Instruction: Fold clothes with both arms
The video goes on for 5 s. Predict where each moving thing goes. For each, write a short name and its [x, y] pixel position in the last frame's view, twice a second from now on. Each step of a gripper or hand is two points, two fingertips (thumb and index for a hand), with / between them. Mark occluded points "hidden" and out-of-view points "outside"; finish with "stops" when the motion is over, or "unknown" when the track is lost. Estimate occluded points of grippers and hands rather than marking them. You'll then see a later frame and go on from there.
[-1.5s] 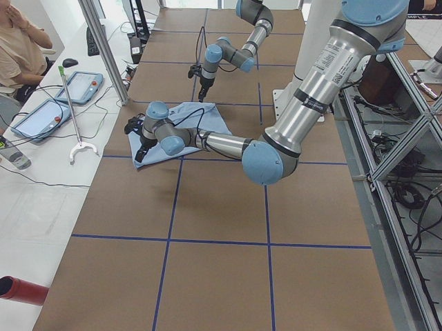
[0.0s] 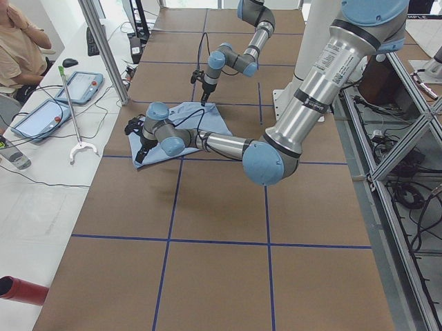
light blue shirt: [180, 132] [180, 132] [180, 132] [180, 132] [188, 123] [200, 111] [207, 105] [211, 106] [214, 106] stops
robot's right gripper: [203, 106]/[205, 102] [203, 106]/[205, 102] [204, 104]/[204, 104] [204, 104]/[204, 104] [208, 97]/[208, 97] [222, 82]/[222, 82] [241, 81]/[241, 81] [251, 85]/[251, 84] [253, 89]/[253, 82] [258, 91]/[255, 84] [259, 92]/[256, 87]

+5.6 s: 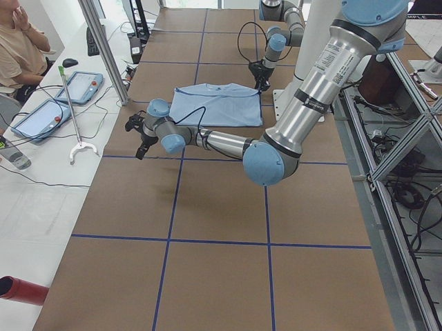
human hand on the right: [13, 16]/[17, 7] [11, 15]/[12, 8] [12, 16]/[13, 9] [13, 17]/[14, 10] [11, 17]/[11, 10] stops

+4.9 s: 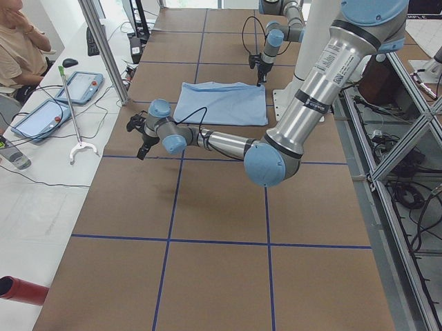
robot's left gripper: [142, 158]/[151, 146] [142, 158]/[151, 145] [151, 155]/[159, 141] [194, 142]/[198, 126] [238, 130]/[235, 114] [256, 125]/[252, 113] [264, 126]/[259, 116] [265, 125]/[261, 117] [263, 121]/[263, 120] stops
robot's right gripper: [259, 86]/[259, 86] [261, 87]/[261, 86] [253, 86]/[252, 79] [247, 83]/[249, 78] [244, 80]/[248, 78] [244, 80]/[247, 78] [244, 81]/[247, 78] [244, 81]/[247, 78] [243, 82]/[247, 79] [244, 84]/[250, 81] [250, 88]/[256, 84]

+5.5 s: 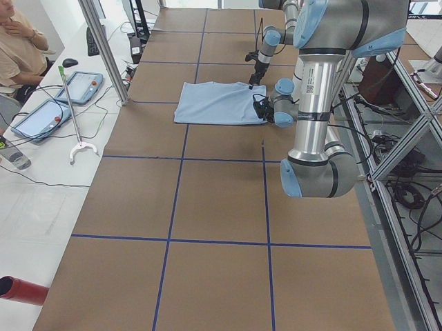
human hand on the right: [9, 21]/[2, 24] [9, 21]/[2, 24] [9, 21]/[2, 24] [9, 21]/[2, 24] [10, 21]/[3, 22] [26, 30]/[24, 32] [44, 41]/[46, 44] [54, 49]/[58, 52] [56, 53]/[60, 55] stops
robot's left gripper: [264, 119]/[264, 119] [264, 119]/[264, 119] [264, 119]/[264, 119] [264, 119]/[264, 119] [264, 119]/[264, 119] [265, 118]/[264, 117] [269, 106]/[269, 105] [273, 93]/[273, 92] [247, 94]/[247, 94] [225, 99]/[225, 99] [216, 106]/[216, 106]
robot's right gripper: [251, 89]/[257, 85] [251, 90]/[257, 85] [251, 90]/[257, 86] [251, 91]/[256, 87] [252, 91]/[255, 88] [253, 89]/[253, 89] [254, 80]/[254, 80] [256, 68]/[256, 68] [239, 73]/[240, 73] [224, 75]/[224, 75] [212, 84]/[212, 84]

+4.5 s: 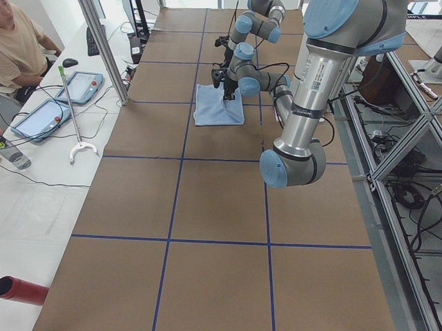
robot's left gripper: [225, 99]/[225, 99] [216, 107]/[216, 106] [208, 113]/[208, 112] [206, 118]/[205, 118] [204, 118]/[203, 113] [200, 120]/[200, 106] [199, 119]/[200, 105] [200, 118]/[200, 104] stops
robot's right gripper: [223, 76]/[224, 76] [211, 85]/[212, 84] [207, 87]/[208, 87] [207, 87]/[207, 87] [206, 88]/[208, 87] [210, 90]/[216, 83] [222, 98]/[224, 89] [221, 100]/[222, 90] [214, 98]/[214, 88] [198, 94]/[200, 83] [183, 85]/[185, 74]

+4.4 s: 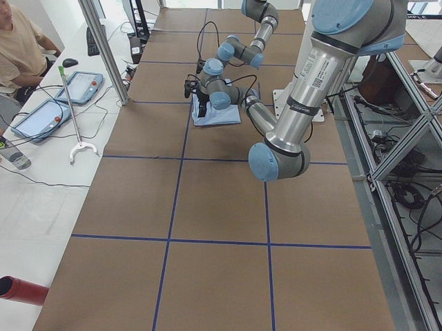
robot's left gripper: [200, 117]/[200, 102] [201, 116]/[201, 102] [201, 116]/[201, 102] [201, 116]/[201, 102] [201, 116]/[201, 102] [201, 116]/[201, 102] [201, 116]/[201, 102] [201, 119]/[201, 105] [200, 120]/[197, 106] [198, 117]/[195, 111] [196, 116]/[193, 111]
robot's right gripper: [203, 95]/[204, 84] [184, 86]/[186, 75] [190, 87]/[192, 77] [203, 90]/[204, 83] [204, 90]/[205, 86] [200, 87]/[200, 87] [191, 88]/[191, 88] [184, 86]/[184, 79] [179, 79]/[180, 69] stops

